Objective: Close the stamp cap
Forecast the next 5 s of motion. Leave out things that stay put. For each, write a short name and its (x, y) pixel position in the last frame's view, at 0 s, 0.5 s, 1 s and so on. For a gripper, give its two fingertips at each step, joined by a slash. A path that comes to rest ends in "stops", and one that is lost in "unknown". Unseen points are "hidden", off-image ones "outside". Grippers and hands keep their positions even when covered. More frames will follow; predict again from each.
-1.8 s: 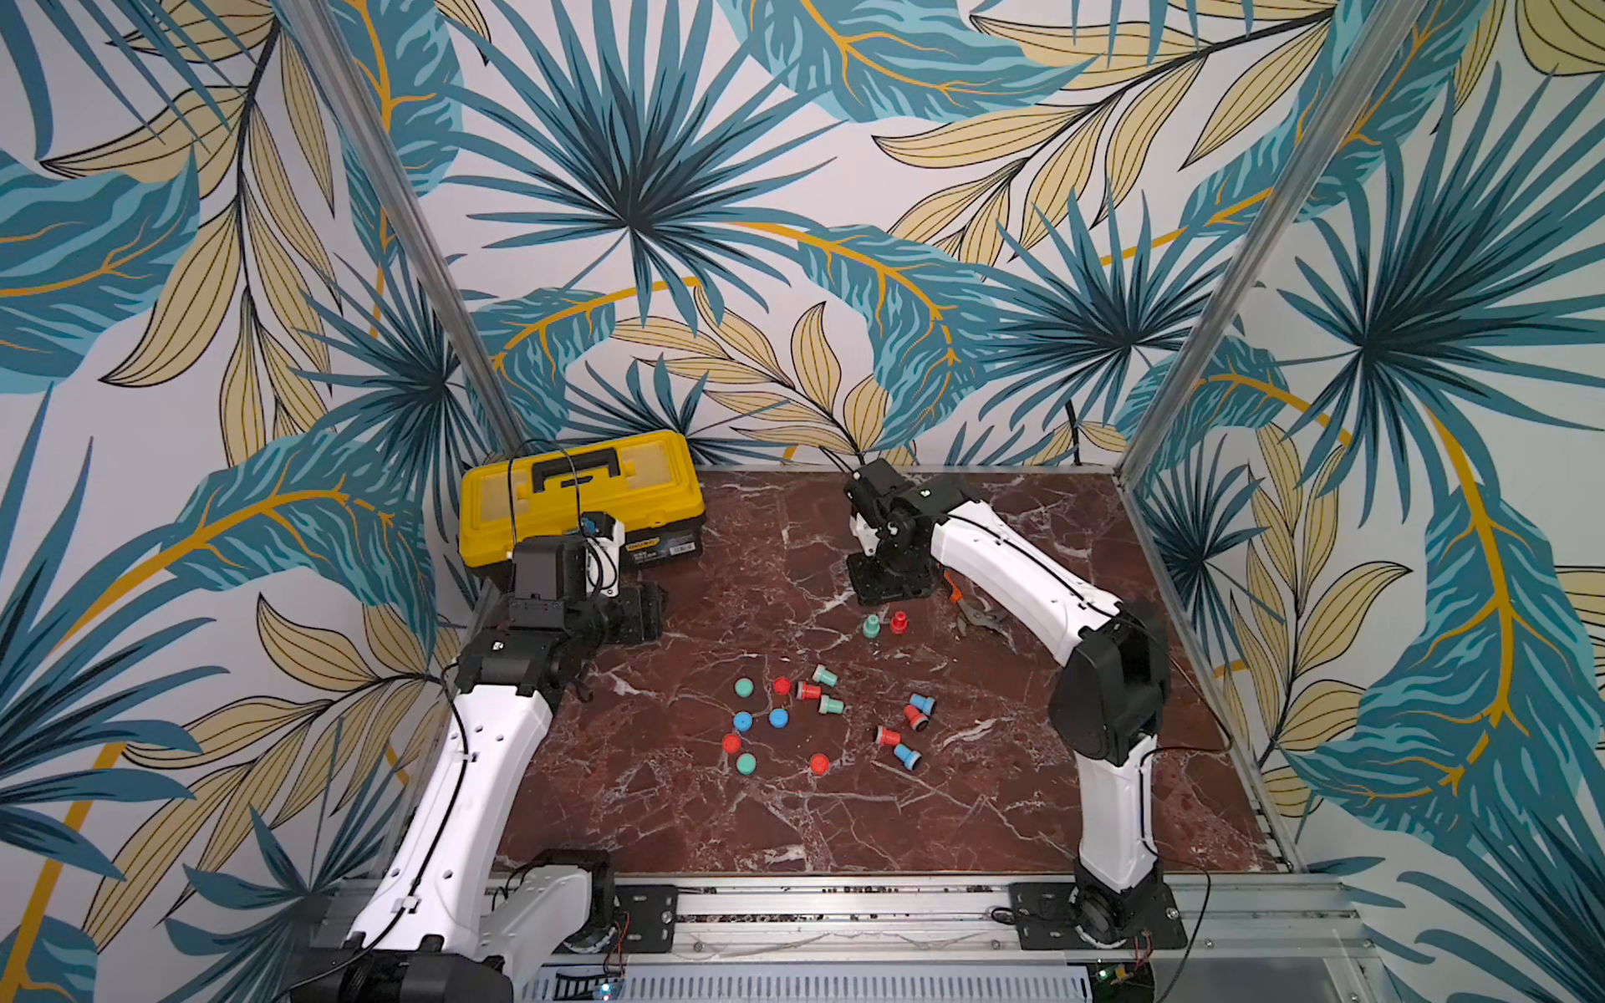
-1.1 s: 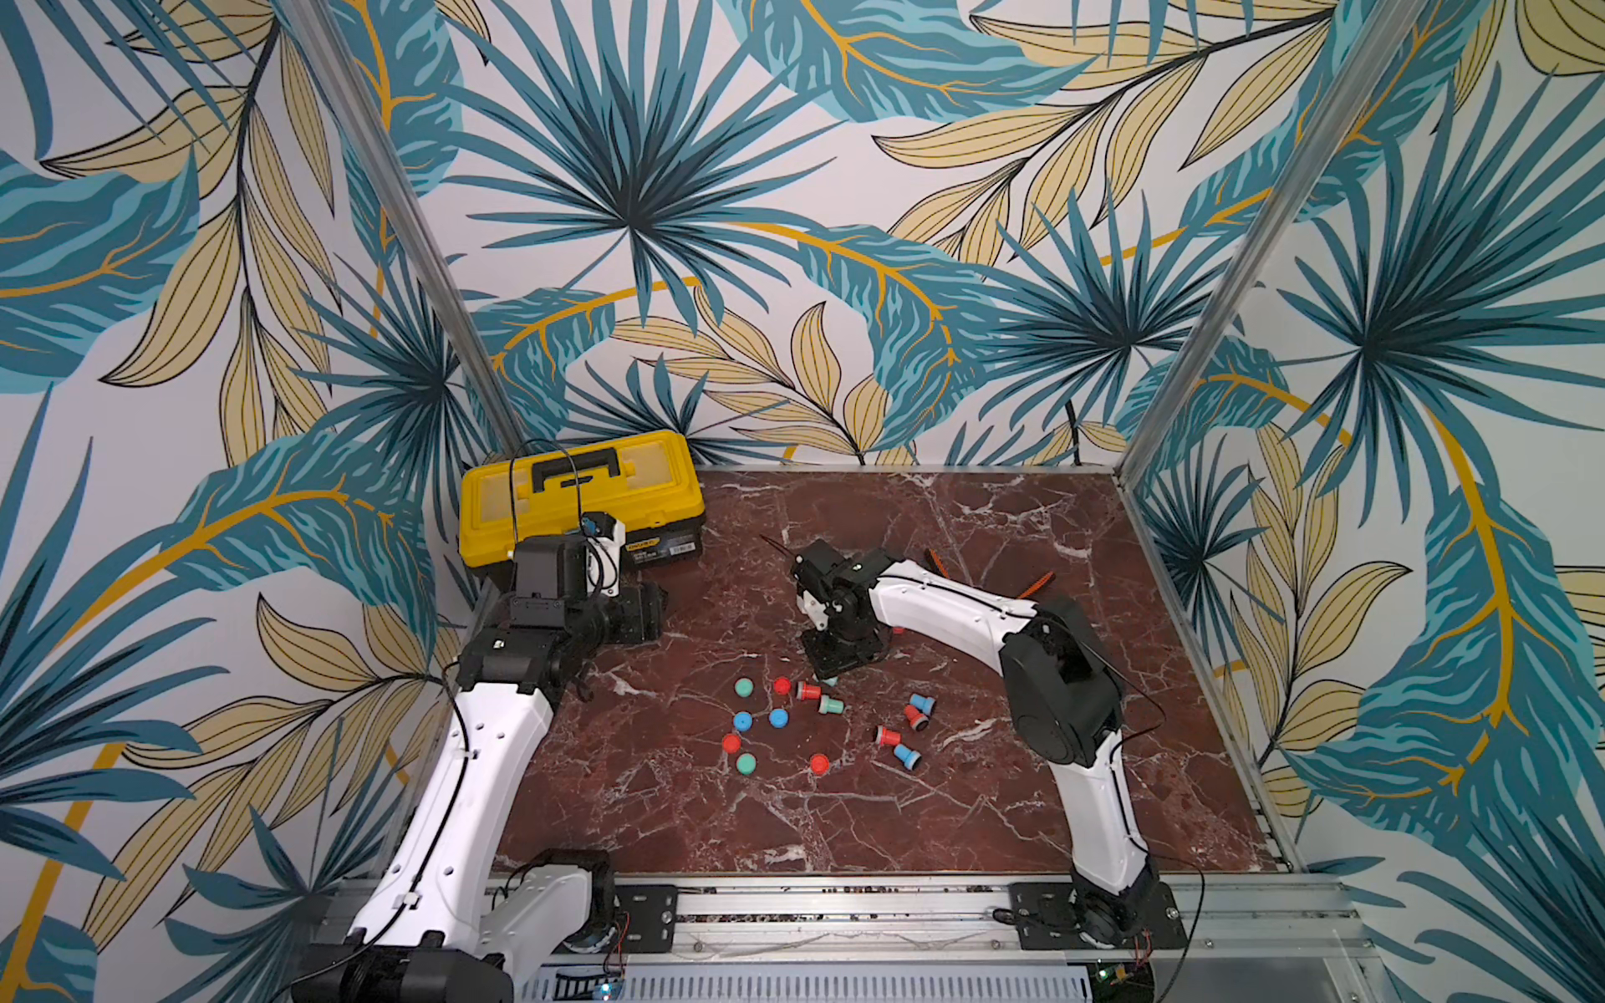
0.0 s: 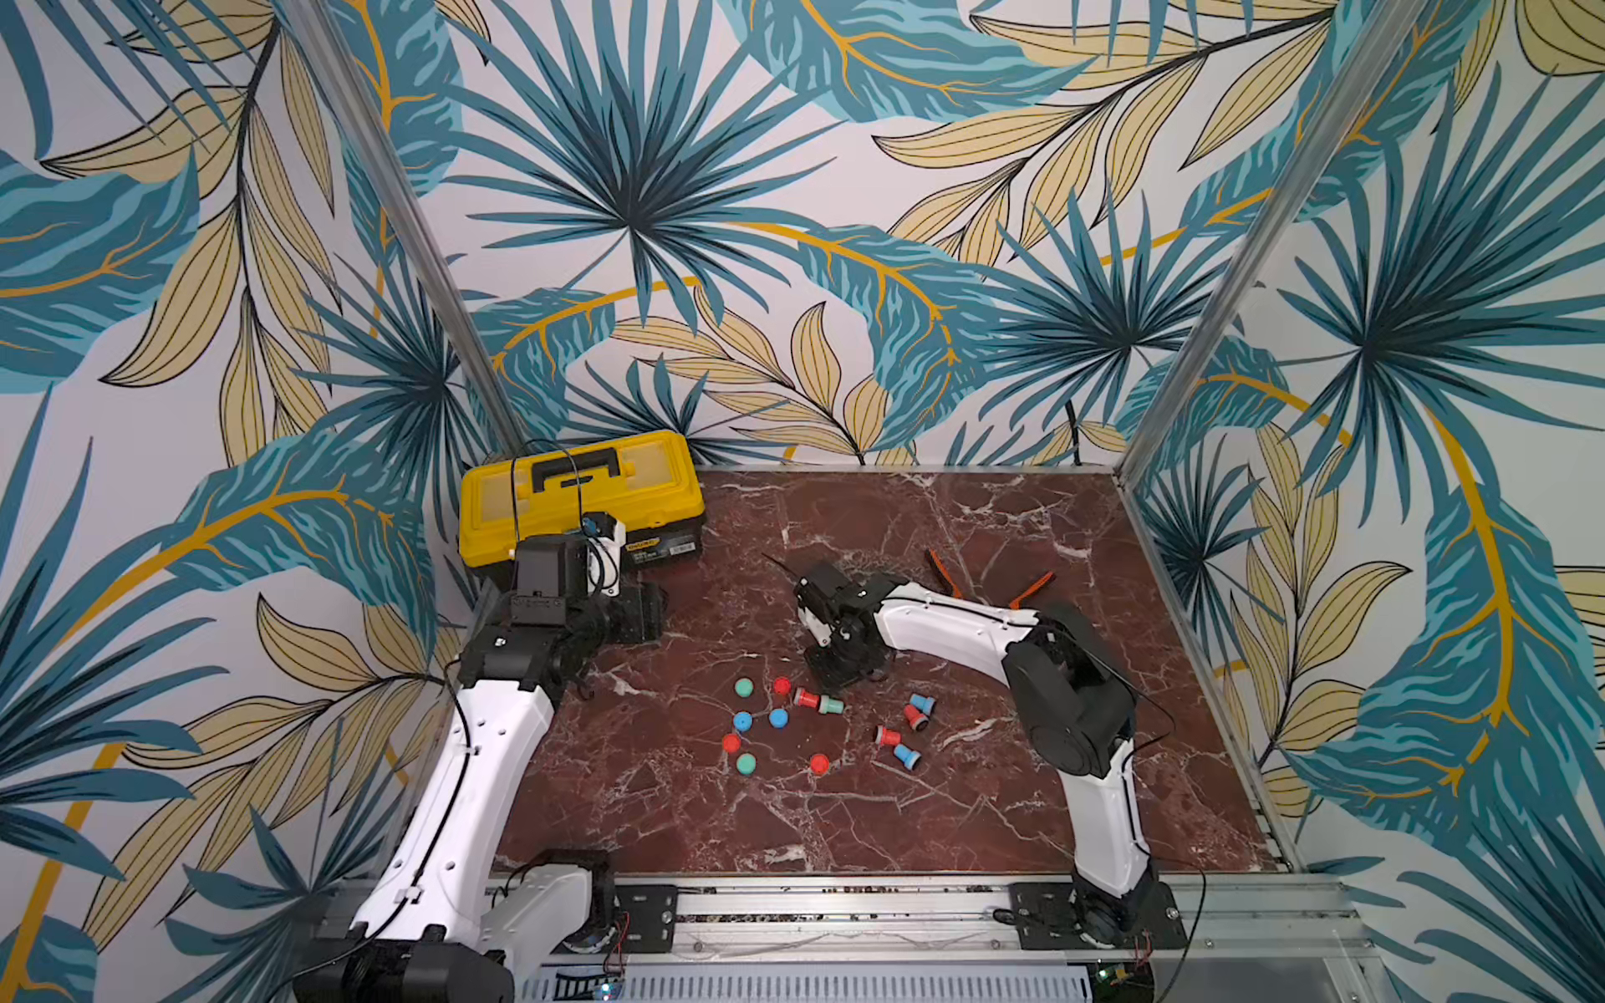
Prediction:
robot's left gripper: (619, 601)/(666, 598) (620, 601)/(667, 598) (681, 604)/(723, 603) (761, 616)/(796, 620) (777, 620)/(800, 619) (787, 631)/(801, 630) (801, 605)/(815, 606) (814, 577)/(820, 581) (816, 577)/(819, 583) (813, 575)/(816, 580) (794, 568)/(802, 575)
robot's right gripper: (827, 685)/(839, 679) (829, 677)/(837, 673) (808, 623)/(814, 616) (790, 636)/(794, 625) (786, 642)/(788, 630) (786, 646)/(788, 633) (795, 623)/(802, 592) (827, 602)/(840, 559) (824, 614)/(829, 583) (811, 606)/(814, 584) (808, 593)/(810, 575)

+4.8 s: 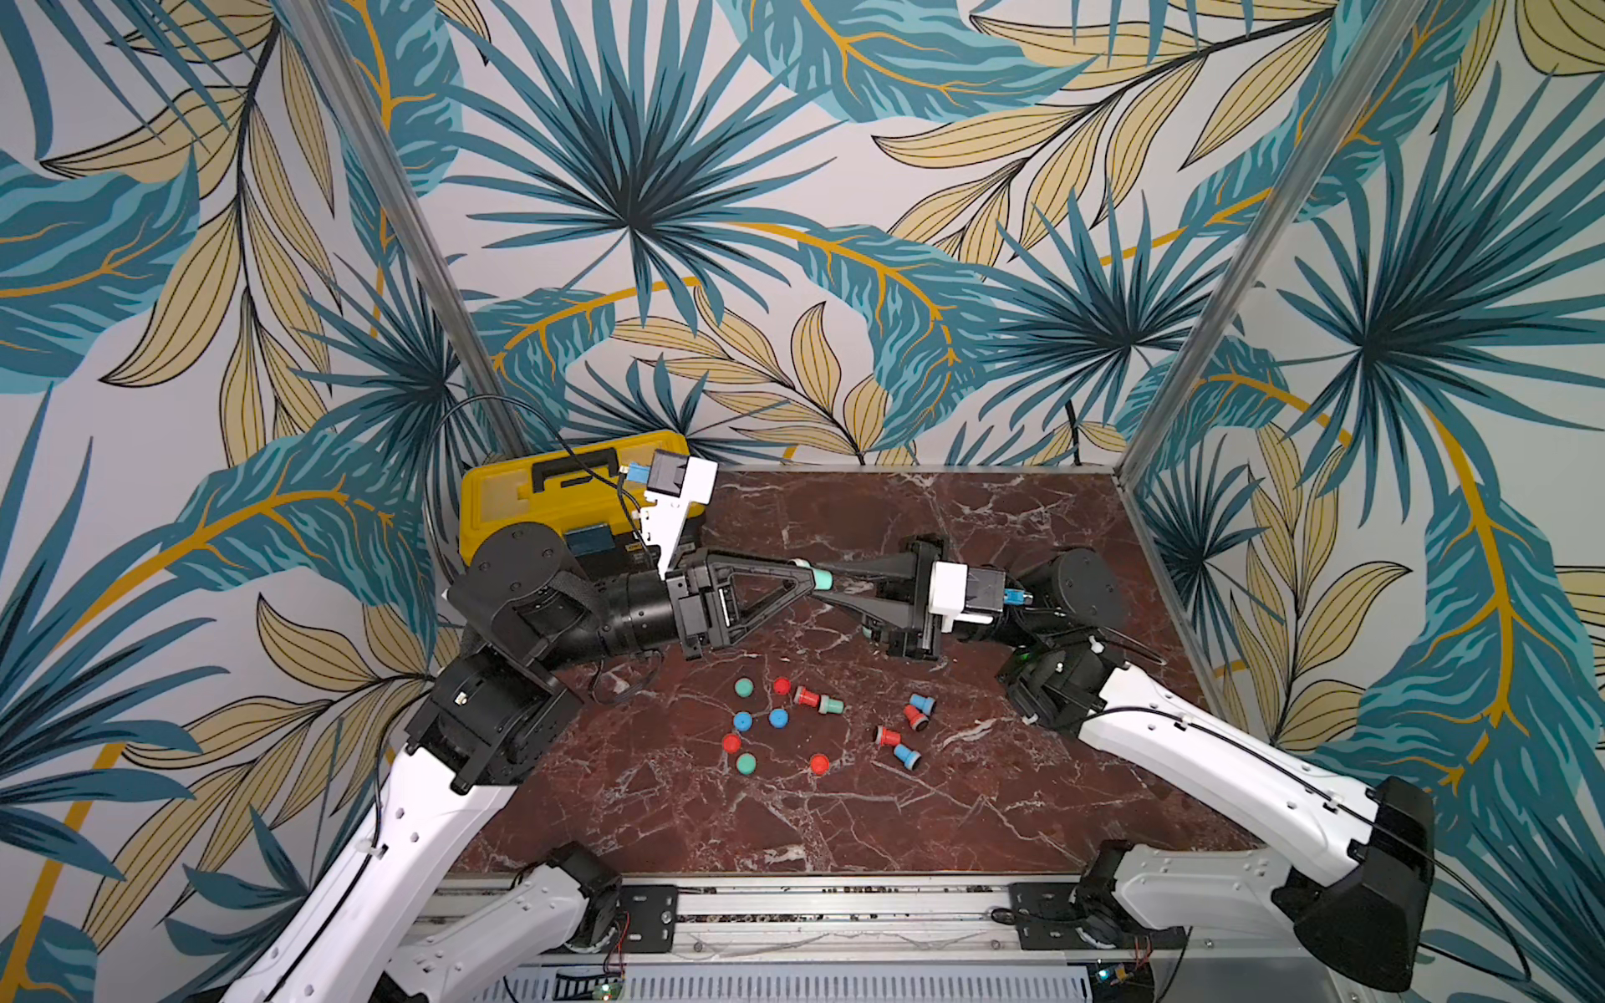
green stamp: (818, 579) (825, 544) (820, 577) (785, 692) (751, 739) (746, 754) (747, 762) (782, 775) (800, 782) (798, 751) (825, 676)
green stamp cap: (745, 762) (745, 762) (745, 762) (745, 762) (745, 762) (745, 762) (747, 767) (782, 780) (800, 787) (798, 756) (825, 681)
robot's left gripper: (807, 575)/(810, 579) (748, 541)/(770, 545) (657, 564)/(697, 564) (604, 588)/(644, 581) stops
robot's right gripper: (807, 604)/(809, 586) (820, 570)/(825, 555) (820, 591)/(828, 585) (788, 694)/(796, 693) (754, 743)/(764, 742) (746, 761)/(756, 759) (751, 765)/(760, 763) (787, 777)/(797, 773) (800, 787)/(809, 782) (799, 766)/(809, 761) (821, 652)/(831, 650)

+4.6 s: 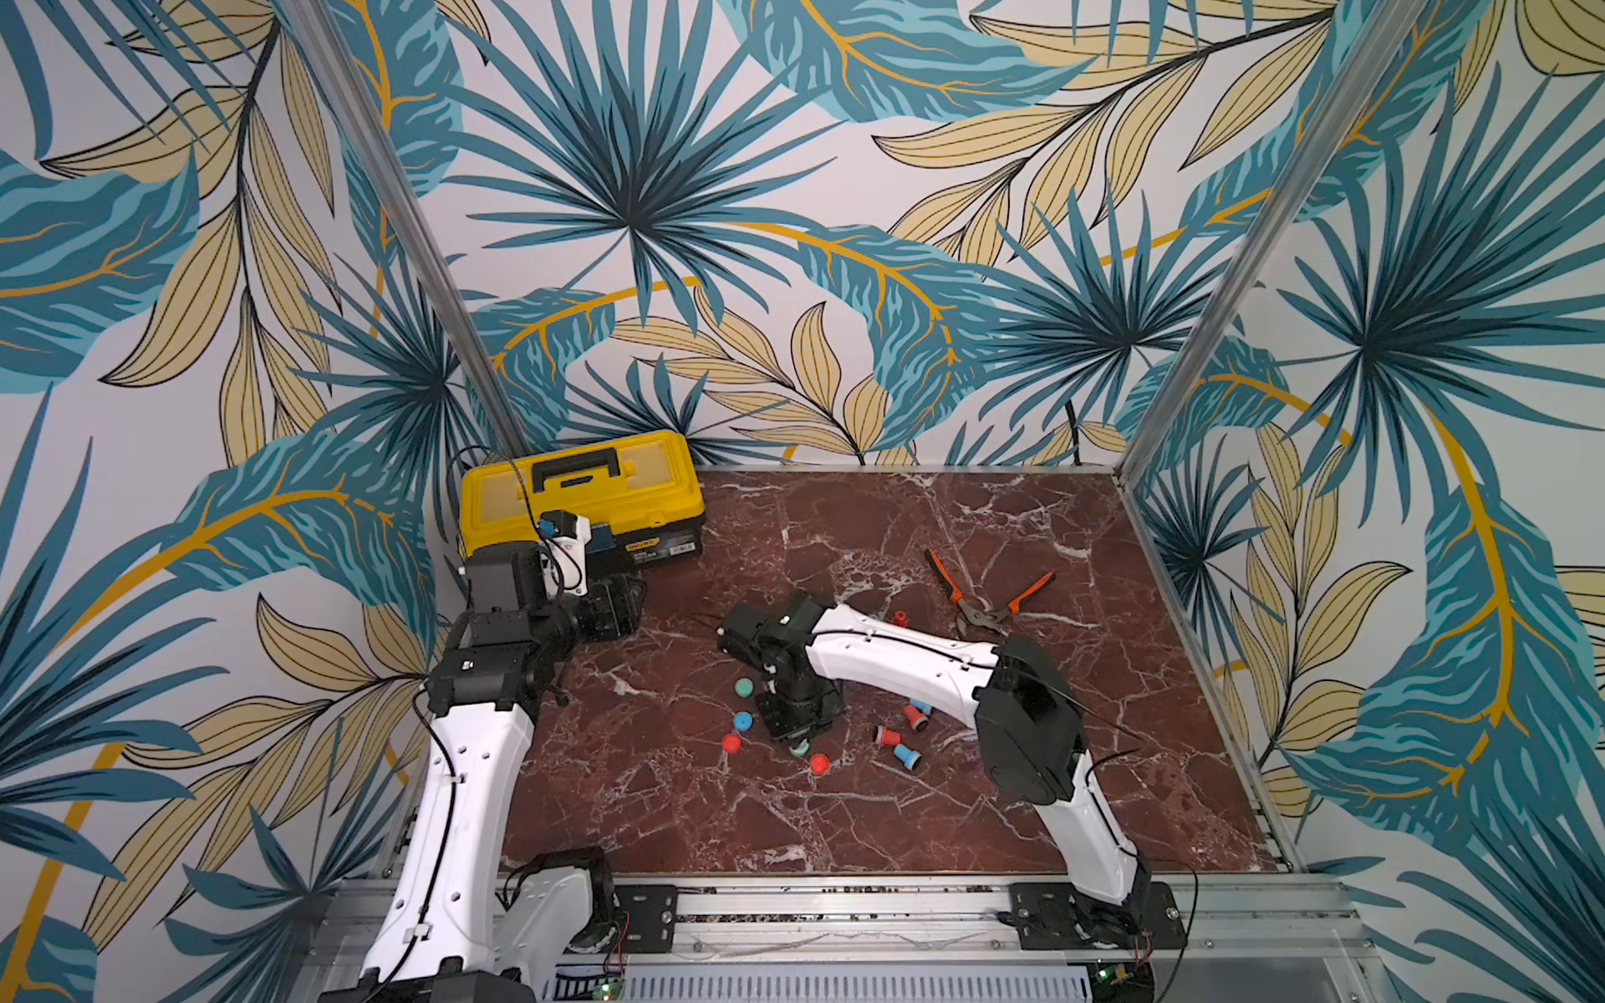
green stamp: (798, 745) (832, 659) (846, 627) (847, 629) (845, 627) (845, 627) (845, 627) hidden hidden hidden (845, 627)
green stamp cap: (798, 750) (832, 664) (846, 632) (847, 634) (845, 632) (845, 632) (845, 632) hidden hidden hidden hidden
robot's right gripper: (799, 745)/(809, 741) (833, 634)/(843, 633) (848, 623)/(857, 622) (845, 627)/(857, 625) (837, 624)/(855, 622) (837, 598)/(857, 595) (865, 650)/(885, 645) (889, 733)/(906, 726) (886, 739)/(900, 732) stops

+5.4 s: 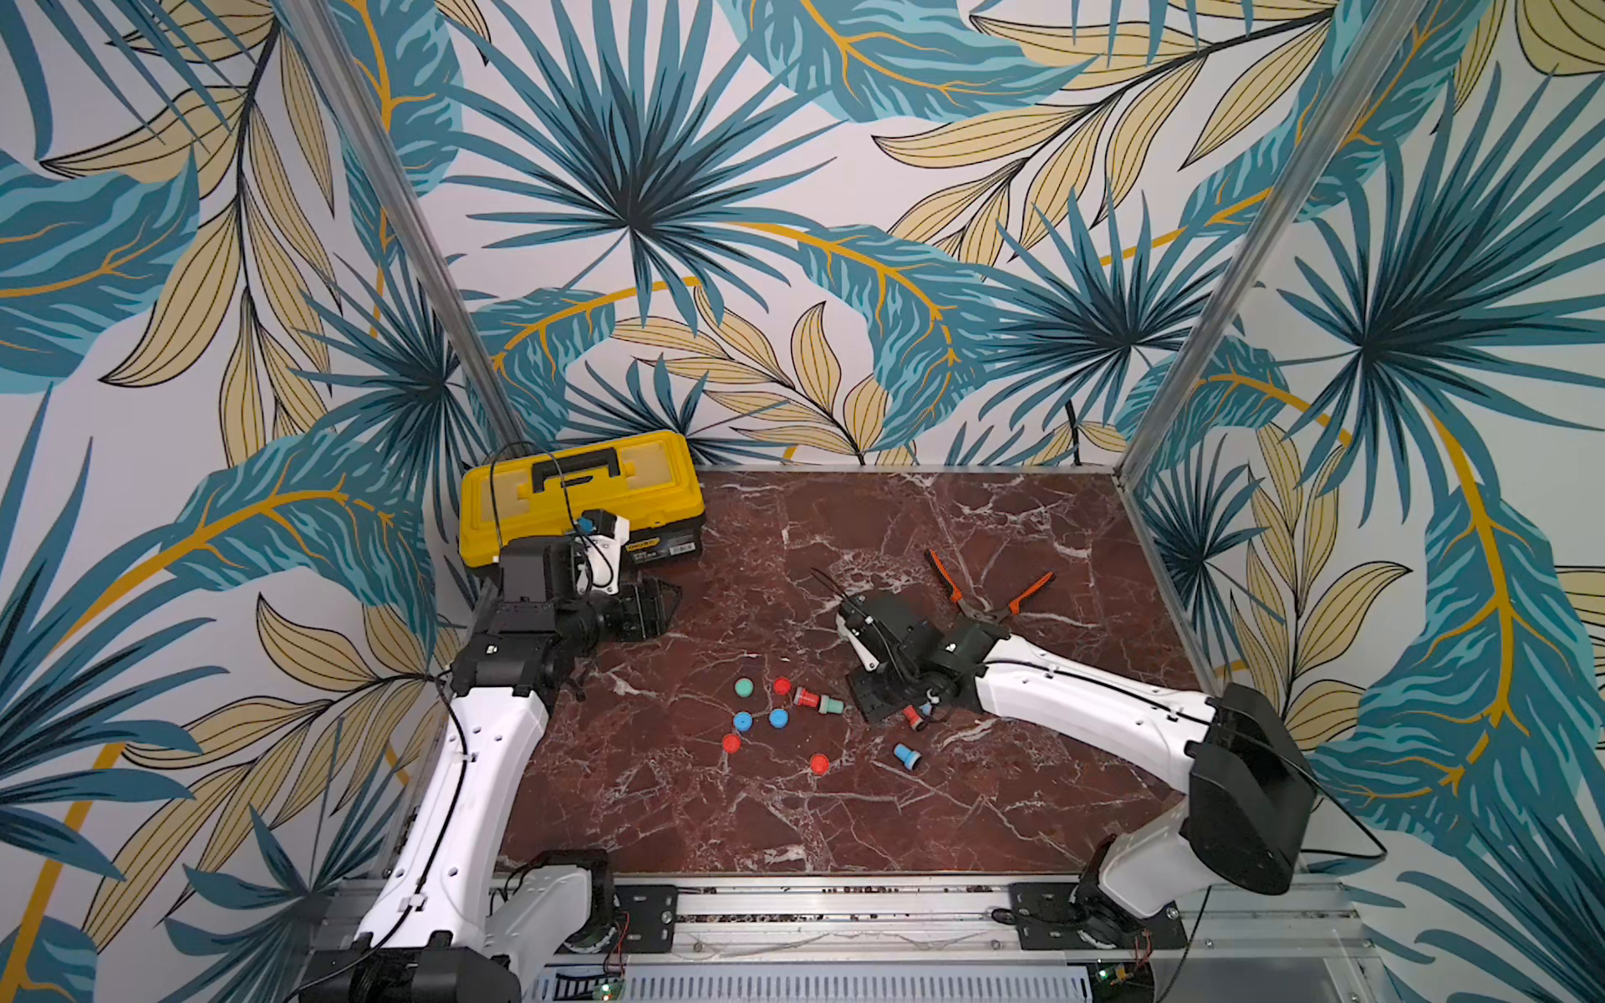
red stamp: hidden (818, 644) hidden hidden hidden hidden (858, 624) (863, 619) (861, 618) (853, 607) hidden
robot's left gripper: (646, 595)/(683, 592) (738, 607)/(771, 610) (787, 638)/(819, 645) (800, 644)/(827, 646) (813, 643)/(828, 643) (819, 614)/(833, 618) (845, 619)/(851, 627) (852, 614)/(854, 622) (852, 615)/(854, 622) (818, 592)/(833, 612) (735, 563)/(783, 592)
robot's right gripper: (860, 695)/(869, 690) (820, 670)/(826, 660) (808, 660)/(812, 647) (810, 663)/(813, 650) (815, 657)/(818, 643) (849, 638)/(860, 604) (859, 656)/(868, 614) (852, 654)/(857, 620) (845, 643)/(848, 625) (838, 628)/(841, 610) (826, 614)/(832, 602)

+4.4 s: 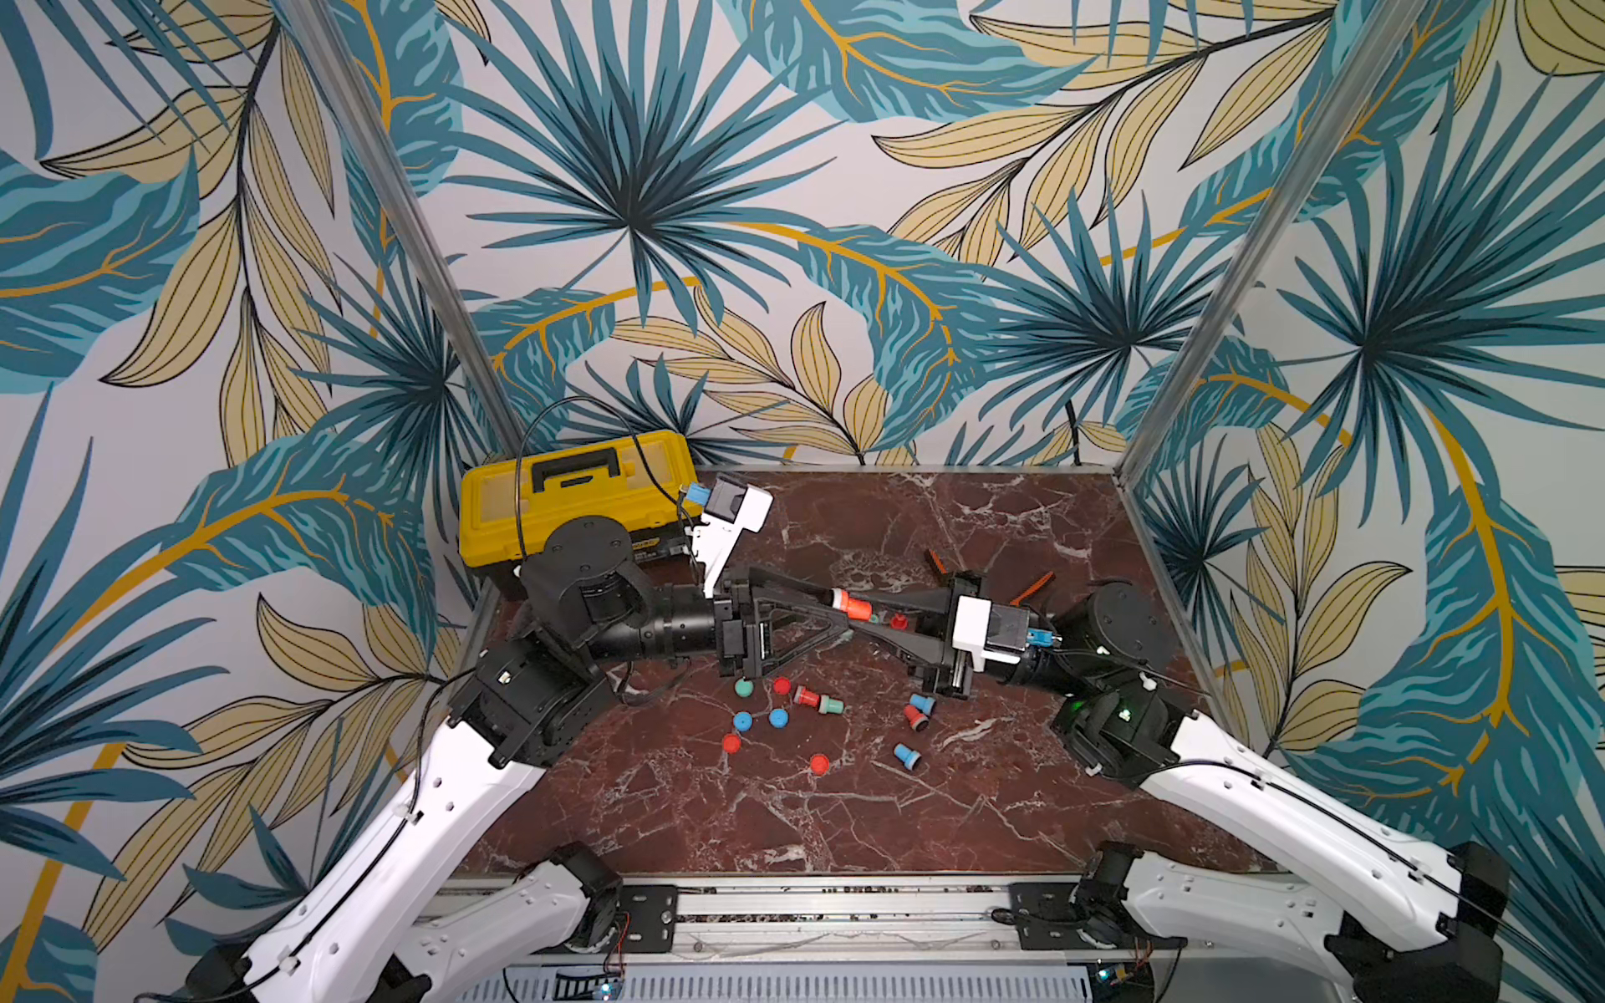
red stamp: (853, 607) hidden hidden hidden (823, 762) stops
robot's left gripper: (828, 598)/(841, 617) (749, 560)/(791, 589) (655, 575)/(723, 598) (624, 583)/(698, 607) stops
robot's right gripper: (839, 632)/(843, 614) (830, 615)/(836, 602) (821, 649)/(829, 644) (822, 728)/(831, 726) (820, 762)/(830, 759) stops

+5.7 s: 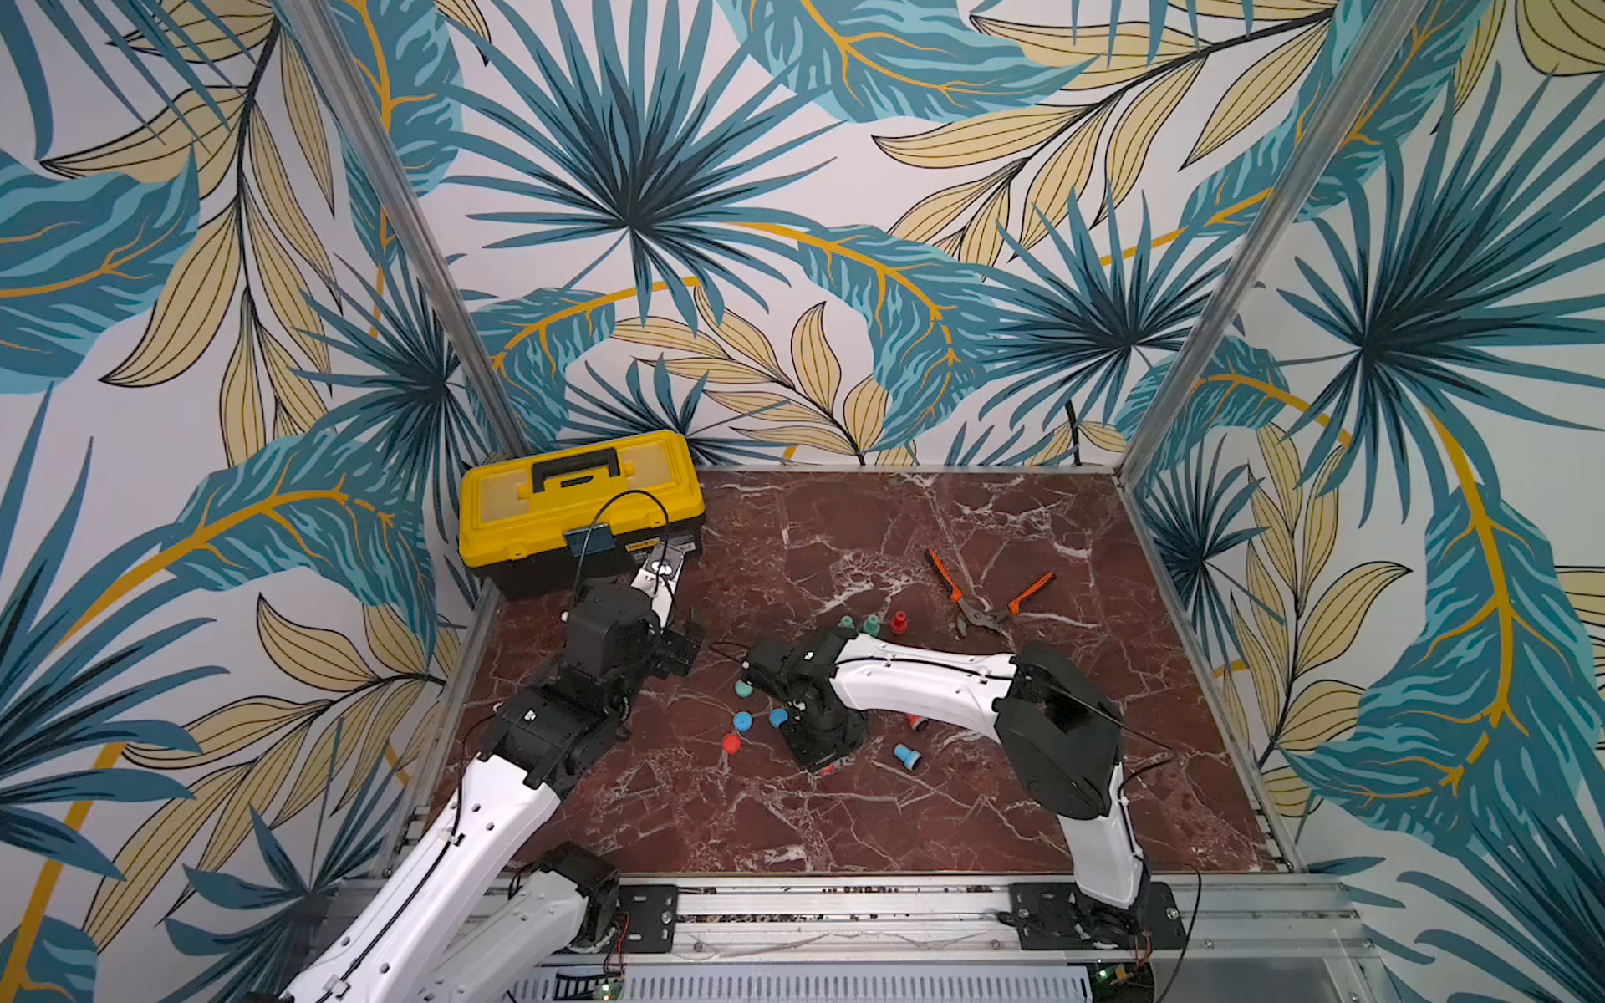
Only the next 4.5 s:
red stamp: (825, 765) (830, 695) (820, 631) (818, 630) (818, 633) (818, 632) (818, 630) (818, 629) (818, 629) hidden
red stamp cap: (825, 767) (830, 697) (820, 636) (818, 635) (818, 638) (818, 637) (818, 635) (818, 634) (818, 634) hidden
robot's right gripper: (824, 762)/(833, 757) (823, 693)/(833, 690) (817, 624)/(827, 622) (816, 633)/(825, 631) (817, 630)/(826, 628) (814, 629)/(829, 625) (815, 620)/(832, 617) (839, 649)/(856, 645) (847, 706)/(865, 697) (834, 712)/(853, 700)

